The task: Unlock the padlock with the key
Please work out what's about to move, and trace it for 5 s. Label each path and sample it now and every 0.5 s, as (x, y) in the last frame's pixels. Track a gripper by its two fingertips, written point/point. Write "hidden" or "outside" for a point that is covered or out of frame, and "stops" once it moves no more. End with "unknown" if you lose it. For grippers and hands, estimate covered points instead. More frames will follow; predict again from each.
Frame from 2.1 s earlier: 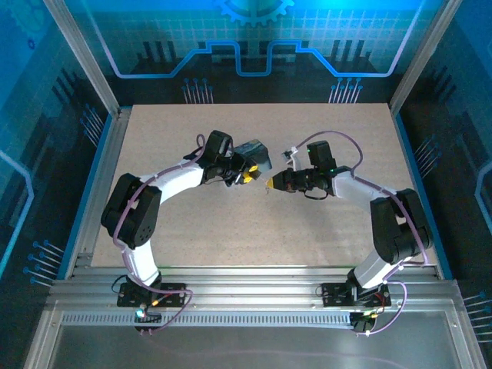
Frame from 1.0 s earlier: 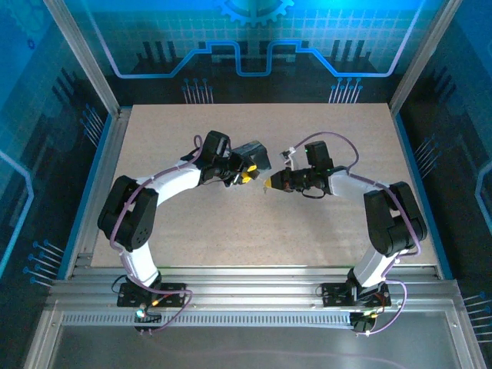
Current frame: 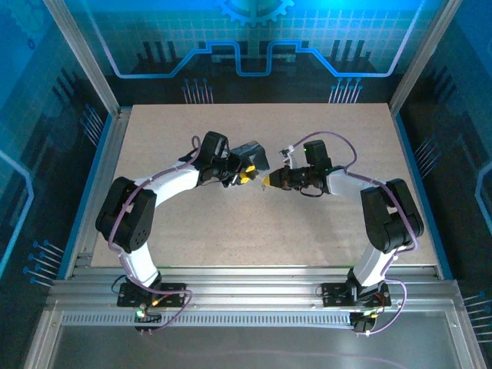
blue patterned tin box: (243, 164) (241, 162) (239, 161) (238, 161) (236, 161) stops
robot's left gripper: (249, 175)/(252, 169) (247, 173)/(250, 167) (245, 173)/(248, 167) (244, 174)/(247, 168) (239, 173)/(242, 168) stops
robot's right gripper: (265, 182)/(265, 182) (261, 179)/(261, 179) (260, 179)/(260, 179) (258, 182)/(258, 182) (258, 185)/(258, 185) (257, 189)/(257, 189) (257, 187)/(257, 187) (256, 184)/(256, 184) stops

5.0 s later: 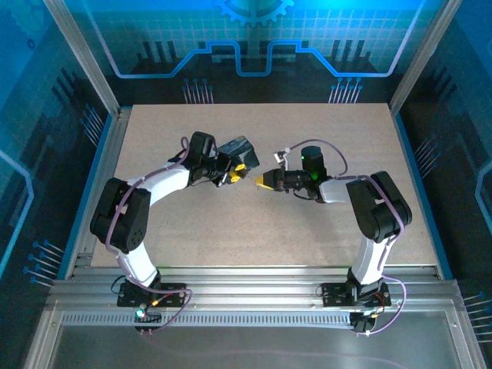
silver keys on a ring: (255, 182) (254, 181) (253, 181) (253, 180) (252, 179) (250, 179) (249, 179) (248, 180) (247, 181) (248, 187) (248, 192)

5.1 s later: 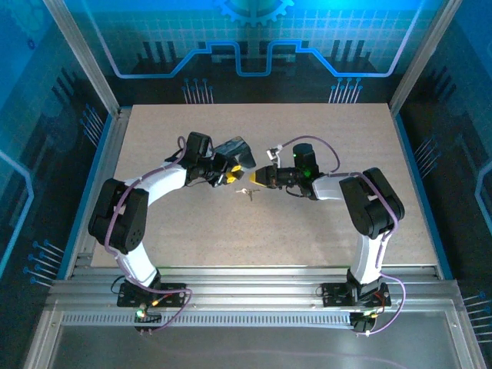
silver keys on a ring: (248, 193) (248, 193) (248, 193) (248, 193) (248, 193) (248, 193) (248, 194) (245, 197) (244, 188) (242, 183) (243, 183)
robot's left gripper: (236, 175)/(238, 169) (230, 179)/(234, 175) (228, 180)/(235, 174) (220, 184)/(231, 173) (197, 195)/(207, 183) (194, 196)/(204, 183) (191, 195)/(201, 182) (214, 186)/(222, 180) (232, 180)/(237, 176) (237, 182)/(240, 179) (241, 179)/(241, 179)
robot's right gripper: (250, 178)/(251, 179) (257, 184)/(260, 185) (254, 187)/(259, 187) (246, 184)/(252, 181) (243, 190)/(250, 184) (241, 195)/(246, 189) (244, 192)/(244, 192) (246, 196)/(246, 196) (246, 187)/(246, 187) (243, 183)/(243, 183) (243, 181)/(243, 181)

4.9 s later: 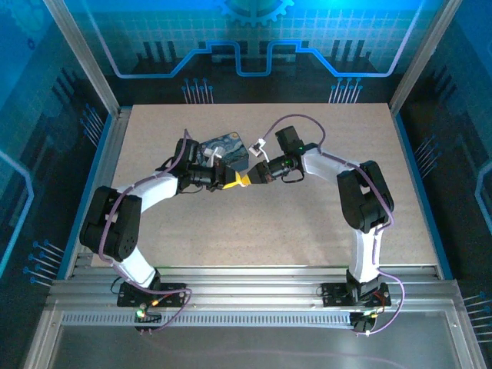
silver keys on a ring: (243, 183) (244, 183) (246, 177) (244, 174) (243, 174) (242, 174) (248, 178) (259, 178) (263, 179) (264, 179) (266, 186)
robot's left gripper: (240, 181)/(241, 180) (241, 177)/(241, 177) (241, 172)/(241, 172) (242, 171)/(242, 171) (240, 170)/(240, 170) (239, 168)/(239, 168) (231, 175)/(236, 166) (222, 180)/(235, 173) (224, 181)/(239, 174) (224, 179)/(233, 174) (224, 180)/(229, 178)
robot's right gripper: (243, 182)/(243, 182) (244, 181)/(245, 181) (248, 175)/(250, 177) (242, 174)/(244, 176) (242, 174)/(243, 175) (243, 174)/(243, 174) (247, 179)/(247, 179) (263, 178)/(263, 178) (266, 179)/(266, 179) (266, 179)/(266, 179) (268, 193)/(268, 193)

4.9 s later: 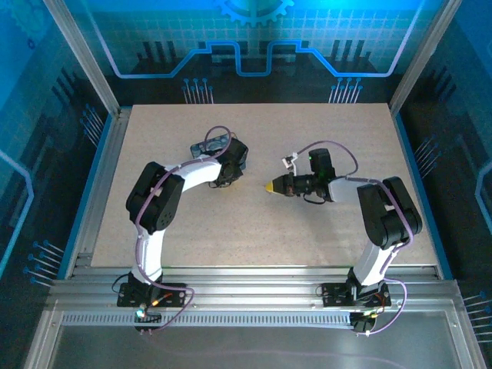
blue patterned tin box: (219, 156) (230, 158) (237, 160) stops
silver keys on a ring: (266, 188) (265, 182) (263, 179) (261, 177) (259, 175) (258, 173) stops
robot's left gripper: (224, 178)/(229, 176) (233, 169)/(237, 165) (245, 172)/(248, 167) stops
robot's right gripper: (267, 188)/(267, 188) (270, 189)/(270, 189) (265, 179)/(265, 179) (265, 179)/(265, 179) (260, 175)/(260, 175) stops

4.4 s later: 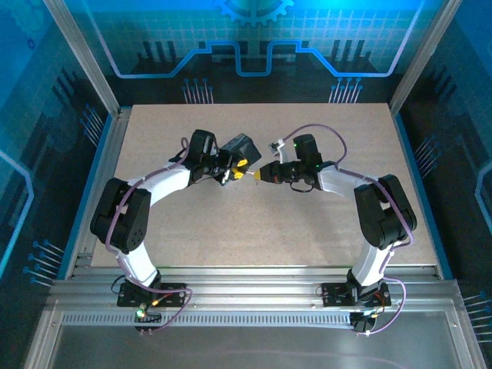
blue patterned tin box: (234, 159) (234, 159) (234, 160) (233, 160) (233, 160) (230, 160) (227, 160) (226, 162) (226, 166) stops
small black padlock: (241, 168) (240, 168) (240, 168) (240, 168) (240, 168) (238, 167) (235, 166) (233, 168) (232, 172) stops
silver keys on a ring: (254, 175) (254, 175) (254, 174) (253, 174) (252, 174) (247, 173) (242, 172) (240, 174) (239, 177) stops
robot's left gripper: (244, 170)/(246, 164) (244, 170)/(245, 164) (243, 171)/(245, 165) (242, 171)/(244, 165) (242, 171)/(244, 165) (241, 170)/(243, 164) (237, 169)/(239, 163) (234, 170)/(236, 164) (234, 175)/(236, 169) stops
robot's right gripper: (256, 176)/(256, 176) (257, 175)/(257, 175) (257, 174)/(257, 174) (256, 174)/(256, 174) (254, 173)/(254, 173) (249, 173)/(249, 173) (241, 171)/(243, 171) (257, 171)/(261, 170) (252, 189)/(255, 184) (245, 179)/(248, 173) (242, 180)/(245, 174)

